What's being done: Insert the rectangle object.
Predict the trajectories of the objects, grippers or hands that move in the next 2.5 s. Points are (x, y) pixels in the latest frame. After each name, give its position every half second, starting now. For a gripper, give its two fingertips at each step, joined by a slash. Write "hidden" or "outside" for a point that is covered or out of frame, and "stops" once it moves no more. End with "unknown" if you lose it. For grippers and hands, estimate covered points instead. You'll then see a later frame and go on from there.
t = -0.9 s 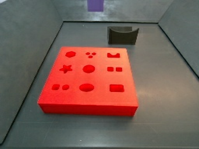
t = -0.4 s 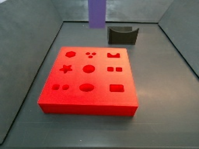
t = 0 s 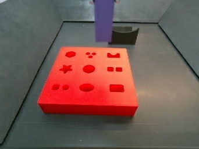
purple rectangular block: (104, 18) (121, 32) (119, 54) (118, 64) (118, 69) (118, 74)
gripper: (115, 2)/(93, 2) (130, 23)/(110, 23) (128, 48)/(109, 48) (127, 59)/(108, 58) (130, 67)/(113, 67) (125, 69)/(108, 69)

